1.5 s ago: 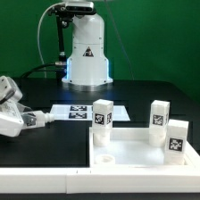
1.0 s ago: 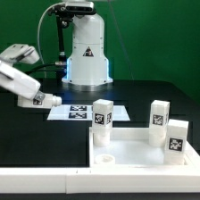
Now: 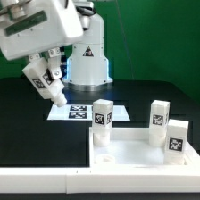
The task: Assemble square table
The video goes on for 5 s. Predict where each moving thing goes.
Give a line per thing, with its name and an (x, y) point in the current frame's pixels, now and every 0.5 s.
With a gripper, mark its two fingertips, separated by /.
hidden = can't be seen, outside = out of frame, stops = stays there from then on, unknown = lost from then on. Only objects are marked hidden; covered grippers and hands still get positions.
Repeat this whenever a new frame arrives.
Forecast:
white table leg: (45, 81) (66, 92) (87, 102) (104, 113) (105, 123) (107, 133) (107, 138) stops
gripper: (44, 80)/(53, 79) (82, 86)/(96, 86) (88, 93)/(103, 93) (97, 107)/(115, 108) (99, 121)/(116, 123) (100, 128)/(117, 131) (100, 136)/(117, 138) (93, 132)/(123, 137) (84, 118)/(123, 124) (92, 125)/(129, 130) (102, 126)/(117, 129)

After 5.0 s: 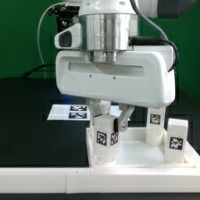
white table leg: (106, 139) (106, 140) (106, 140) (106, 140) (106, 140) (106, 138) (107, 139) (107, 140) (105, 140) (103, 141) (102, 141)
gripper: (102, 126)/(117, 129) (112, 127)/(115, 132) (116, 128)/(112, 135) (106, 127)/(124, 135) (98, 128)/(131, 134) (104, 127)/(114, 132) (105, 128)/(104, 134) (107, 127)/(126, 133) (92, 128)/(130, 131) (90, 127)/(121, 129) (98, 127)/(113, 130)

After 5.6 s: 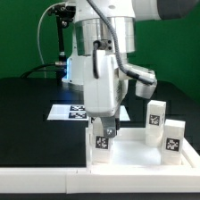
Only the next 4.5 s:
white table leg: (102, 141) (102, 142) (102, 142) (102, 142) (105, 142) (106, 142) stops
white square tabletop with legs: (137, 149) (137, 149) (137, 149) (138, 149) (141, 149) stops
gripper: (113, 130)/(111, 135) (110, 130)/(112, 138) (99, 130)/(124, 138) (89, 130)/(127, 134) (100, 130)/(113, 134) (112, 131)/(110, 136) (111, 131)/(118, 138) (100, 130)/(127, 139) (92, 131)/(128, 134) (101, 131)/(117, 134)

